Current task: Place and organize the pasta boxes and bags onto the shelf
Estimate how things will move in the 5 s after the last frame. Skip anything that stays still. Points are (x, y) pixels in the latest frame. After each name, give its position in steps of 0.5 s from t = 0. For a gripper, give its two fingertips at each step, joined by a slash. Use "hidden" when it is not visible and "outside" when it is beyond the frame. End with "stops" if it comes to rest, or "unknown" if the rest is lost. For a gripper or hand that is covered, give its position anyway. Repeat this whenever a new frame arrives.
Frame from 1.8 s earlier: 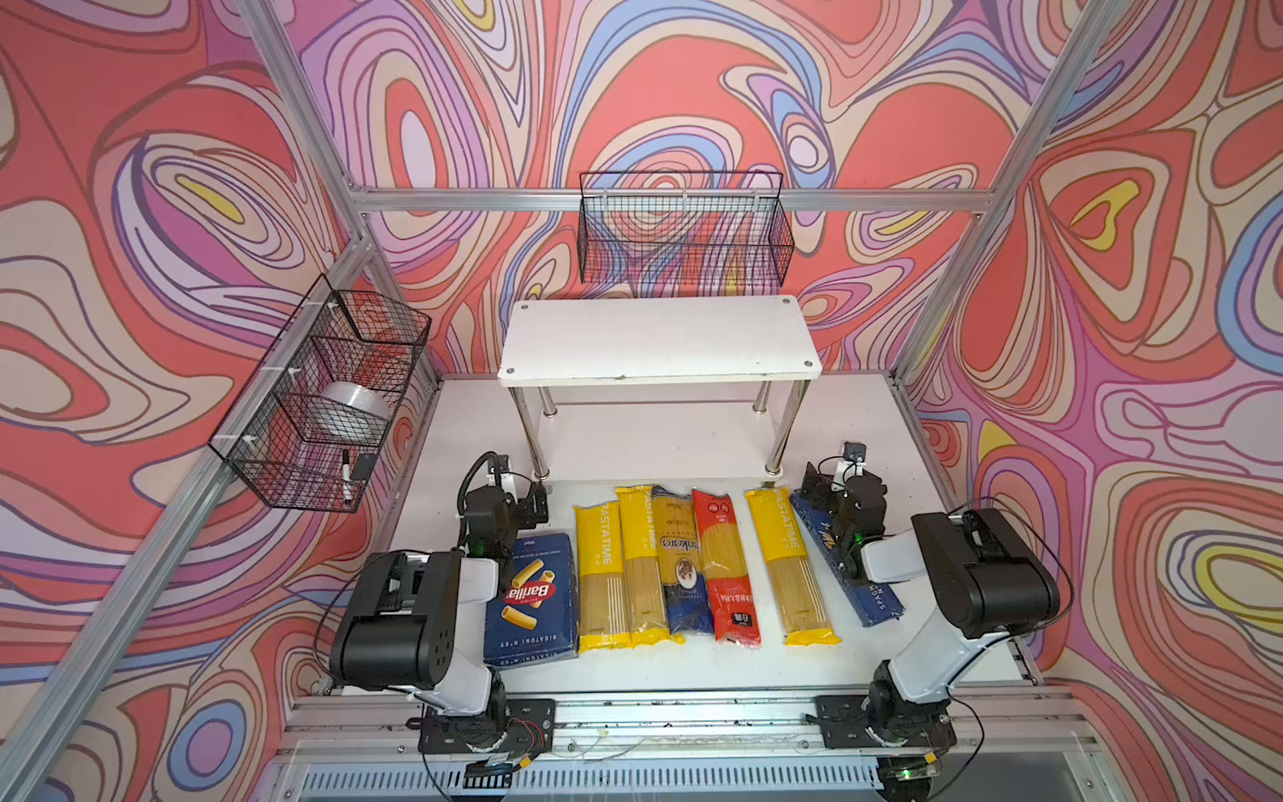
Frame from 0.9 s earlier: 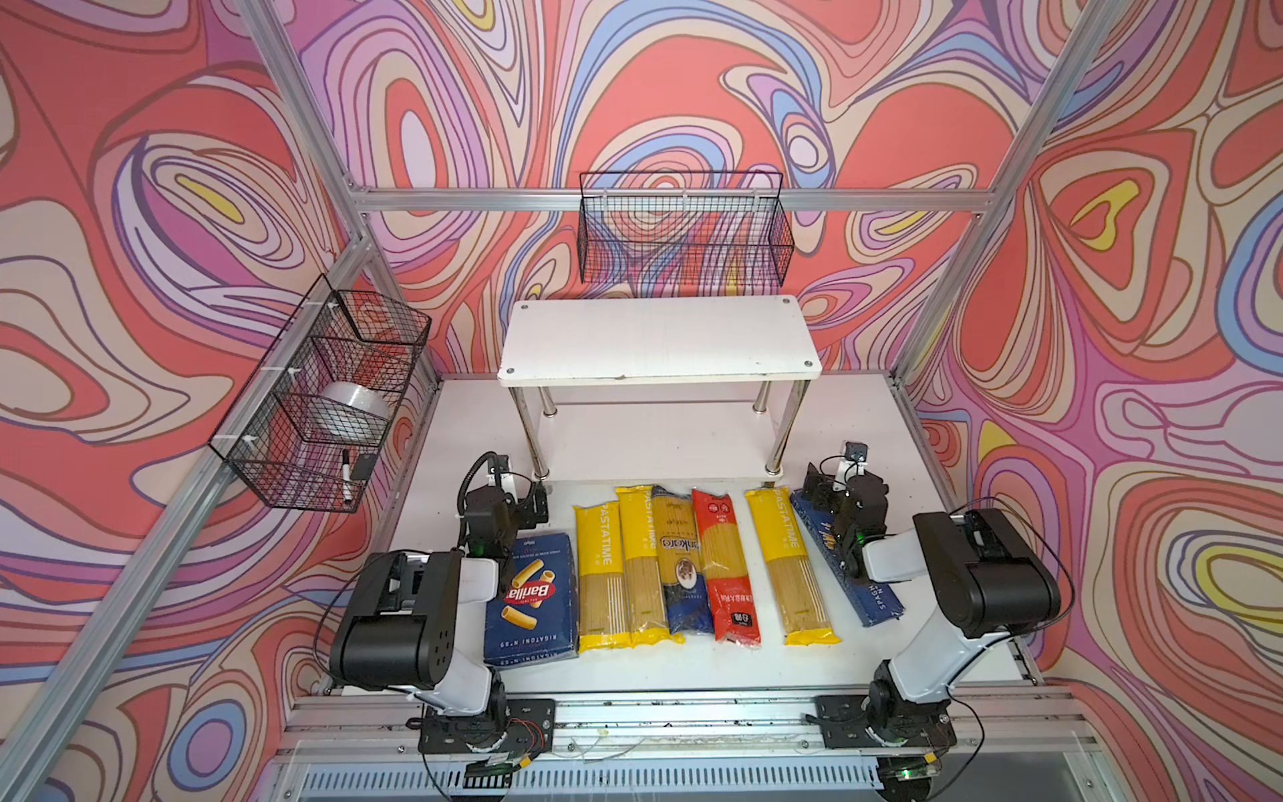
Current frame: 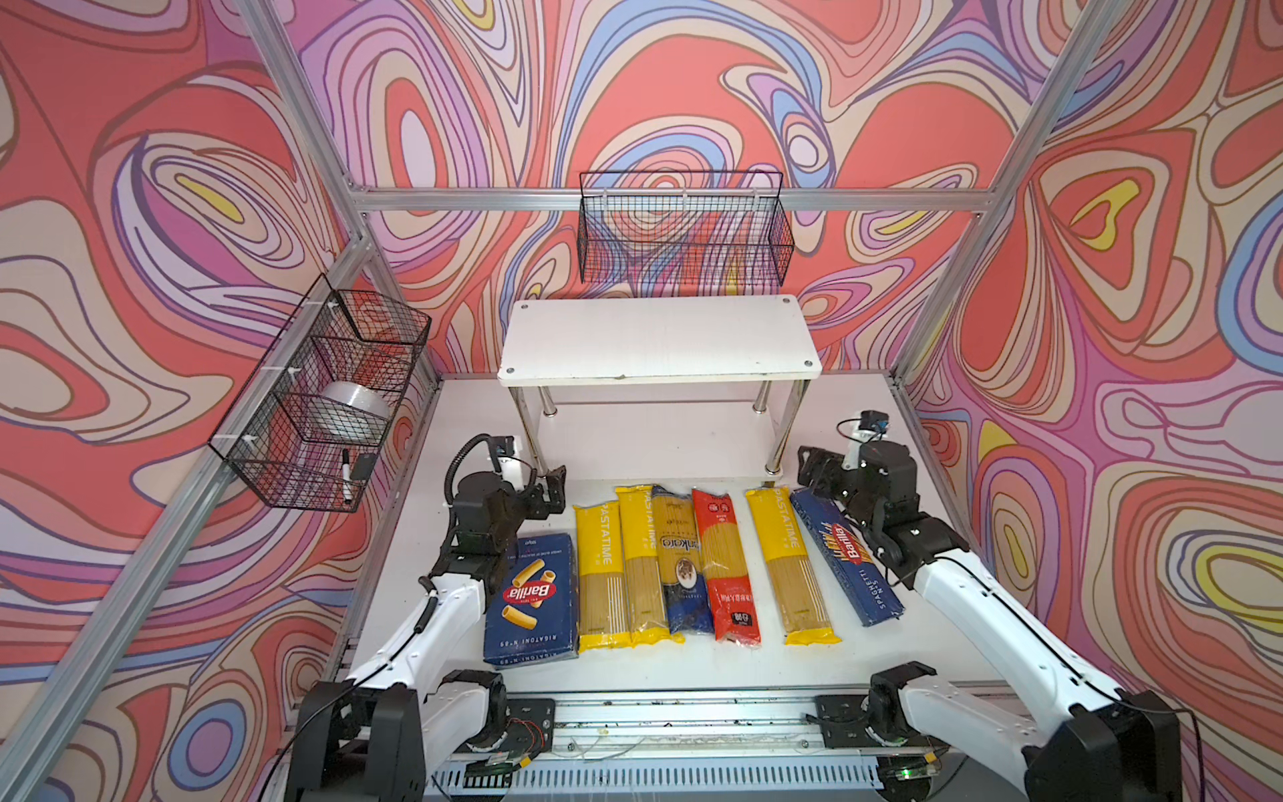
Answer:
robot's left gripper: (514, 468)/(563, 469) (567, 505)/(611, 518) (582, 521)/(623, 535) (590, 523)/(630, 536) (611, 524)/(648, 542) (605, 518)/(644, 537) (601, 520)/(641, 539) (597, 520)/(638, 538) (605, 528)/(643, 546) (609, 530)/(647, 546) (614, 537)/(650, 554)
robot's right gripper: (802, 449)/(842, 458) (765, 526)/(807, 530) (762, 543)/(810, 549) (767, 560)/(815, 568) (765, 565)/(813, 573) (763, 573)/(810, 581) (753, 569)/(798, 572) (750, 591)/(796, 589) (749, 588)/(788, 591) (760, 588)/(785, 590) (772, 592)/(782, 593)

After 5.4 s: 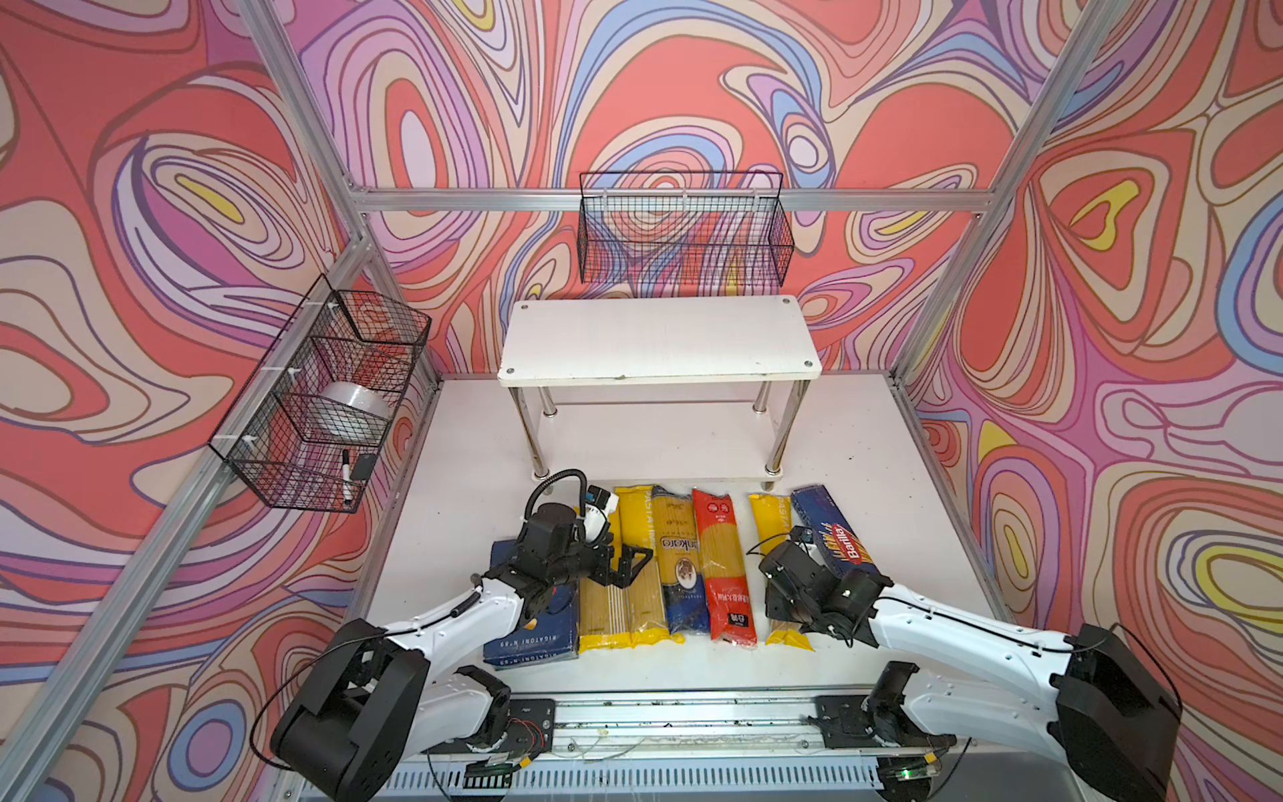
yellow spaghetti bag: (780, 569) (784, 566) (790, 558) (799, 562) (813, 544) (827, 526) (845, 511) (848, 483) (827, 435) (797, 385) (805, 359)
robot's right gripper: (774, 594)/(784, 595) (777, 594)/(786, 595) (785, 582)/(794, 583) (795, 587)/(803, 588) (808, 571)/(817, 571) (826, 556)/(836, 556) (846, 546)/(855, 547) (846, 515)/(856, 514) (831, 470)/(842, 469) (796, 418)/(807, 416) (803, 387)/(813, 387)

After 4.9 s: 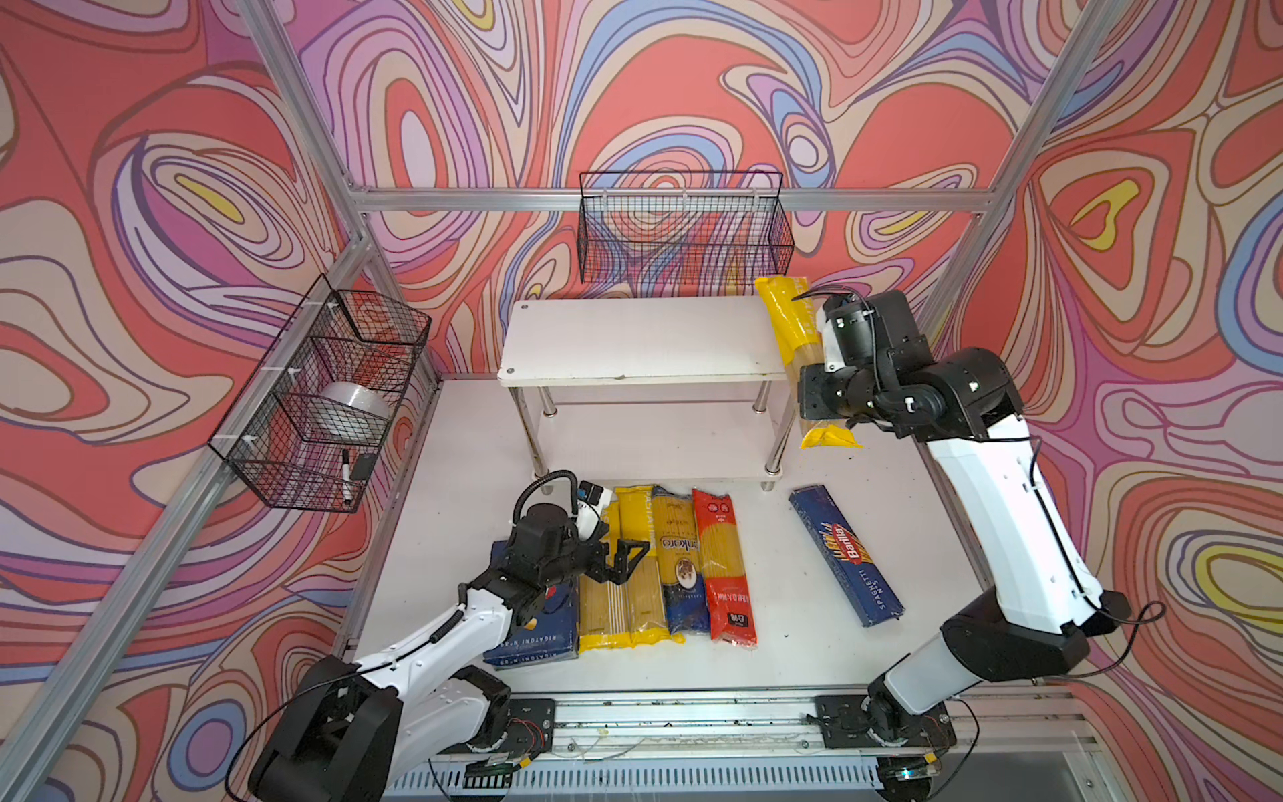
yellow spaghetti bag: (806, 361) (800, 343) (799, 339) (798, 335) (796, 338) stops
robot's right gripper: (802, 389)/(812, 389) (799, 367)/(809, 368) (798, 355)/(807, 355) (793, 355)/(806, 356) (787, 353)/(809, 354) (808, 338)/(847, 340) (831, 403)/(869, 403) (790, 438)/(821, 438) (767, 414)/(795, 415) (762, 410)/(794, 412) (794, 498)/(823, 499)

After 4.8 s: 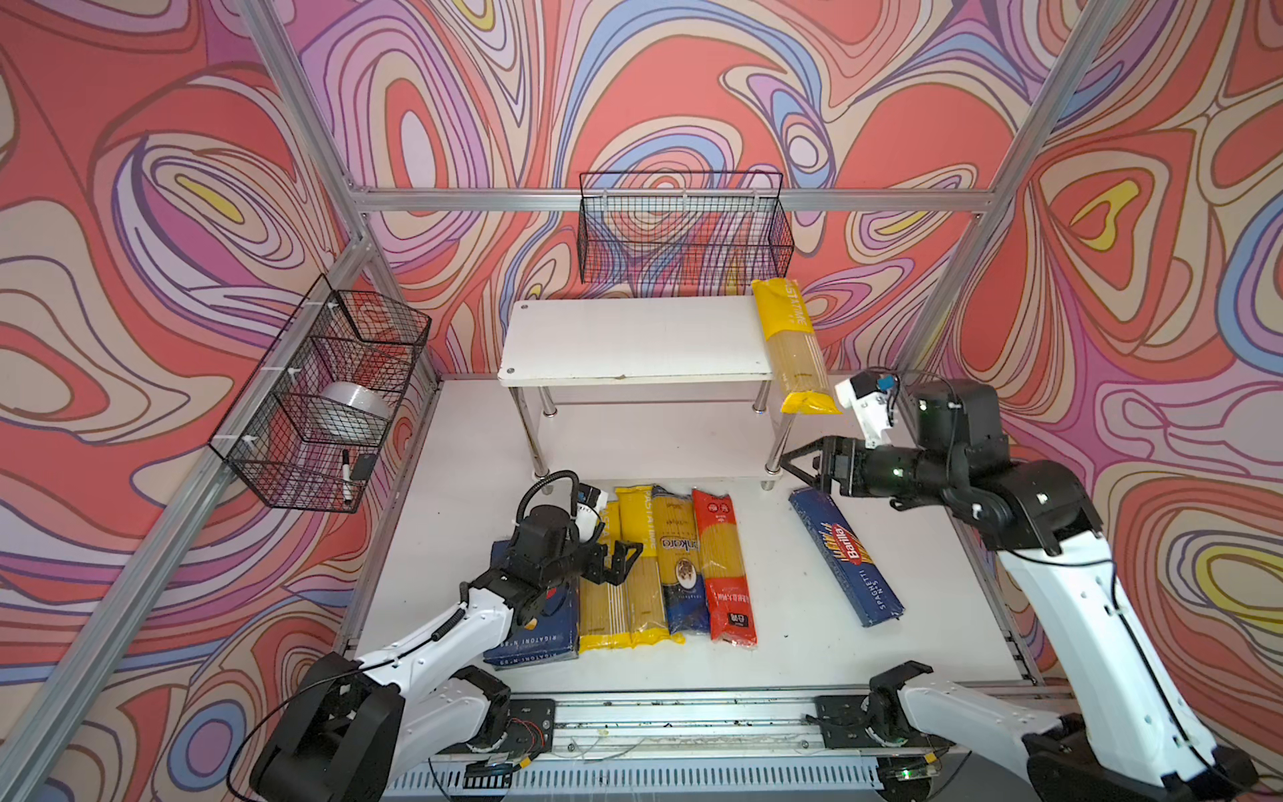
robot's right gripper: (781, 459)/(811, 462) (789, 546)/(822, 550) (780, 555)/(814, 564) (736, 558)/(776, 559) (721, 594)/(762, 592) (711, 594)/(754, 592) (708, 595)/(751, 592) (719, 596)/(765, 593) (716, 593)/(762, 588) (718, 594)/(764, 589) (706, 591)/(751, 583)

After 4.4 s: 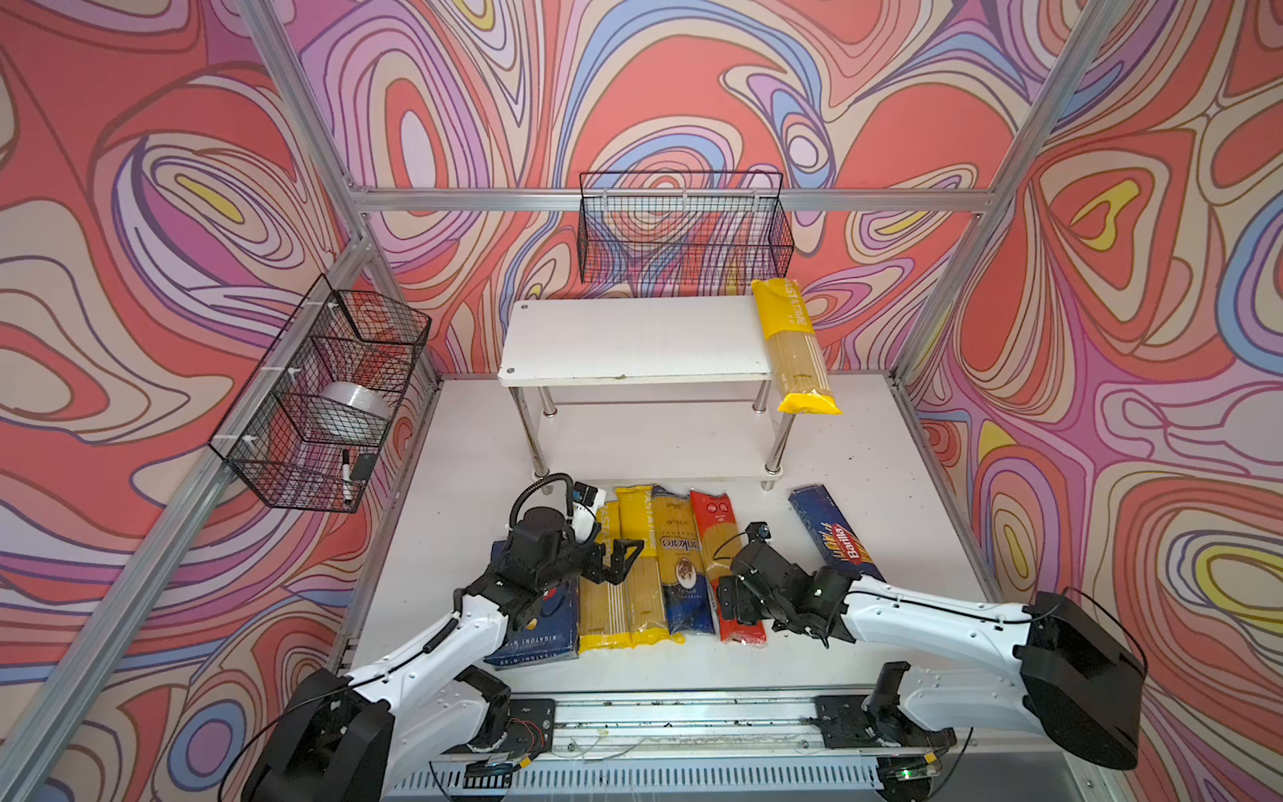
robot's right gripper: (719, 593)/(765, 589) (710, 594)/(755, 587) (704, 584)/(748, 576) (710, 586)/(747, 582) (713, 585)/(744, 583) (714, 584)/(740, 583) (723, 588)/(739, 588) (738, 596)/(747, 596) (750, 601)/(759, 601) (739, 579)/(747, 578) (744, 576)/(753, 575)

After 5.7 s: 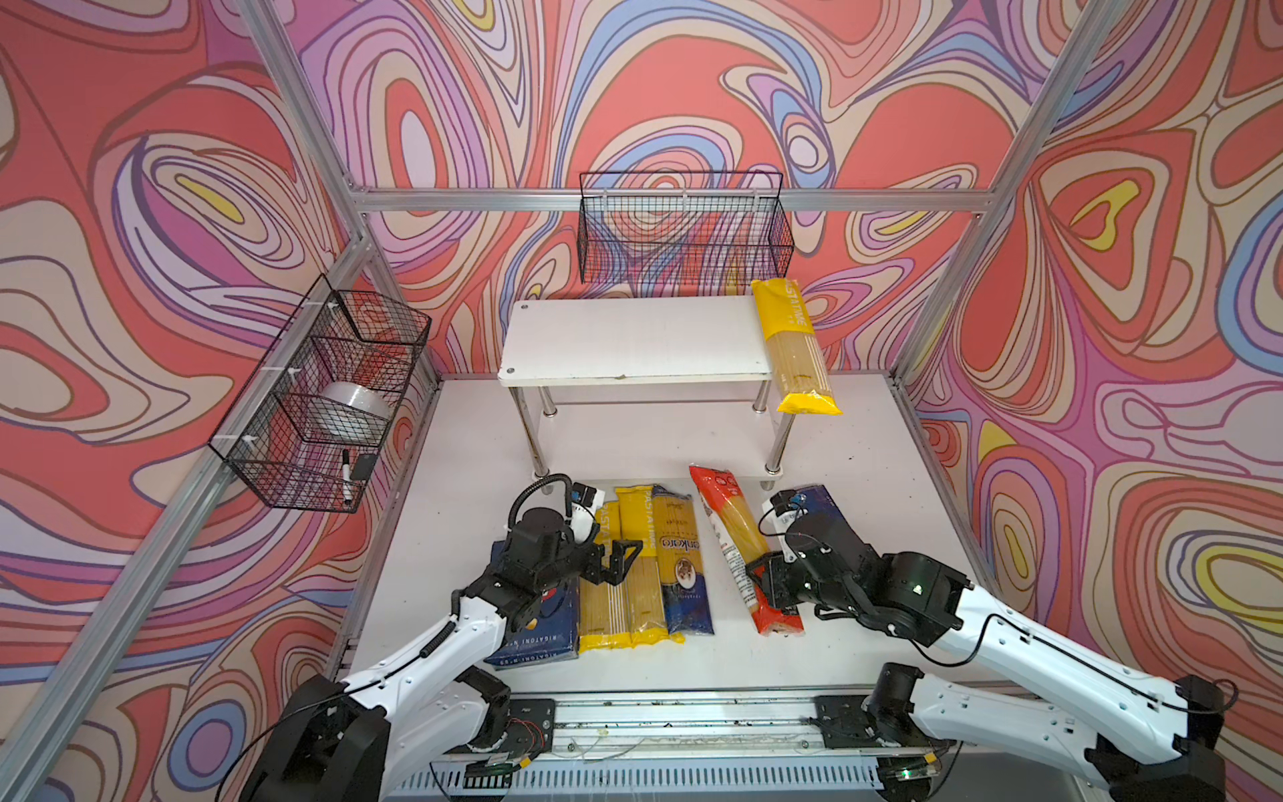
red spaghetti bag: (746, 549) (734, 531) (715, 494) (719, 448) (725, 401) (732, 355) (732, 343) (738, 335) (745, 332) (740, 338) (732, 351)
robot's left gripper: (601, 528)/(641, 545) (597, 525)/(637, 543) (582, 520)/(626, 537) stops
robot's right gripper: (748, 568)/(757, 567) (739, 551)/(747, 548) (724, 516)/(732, 512) (712, 462)/(722, 459) (736, 397)/(746, 395) (734, 379)/(744, 378) (735, 365)/(744, 364) (740, 357)/(750, 357) (745, 356)/(754, 356) (737, 343)/(753, 344) (744, 323)/(769, 325)

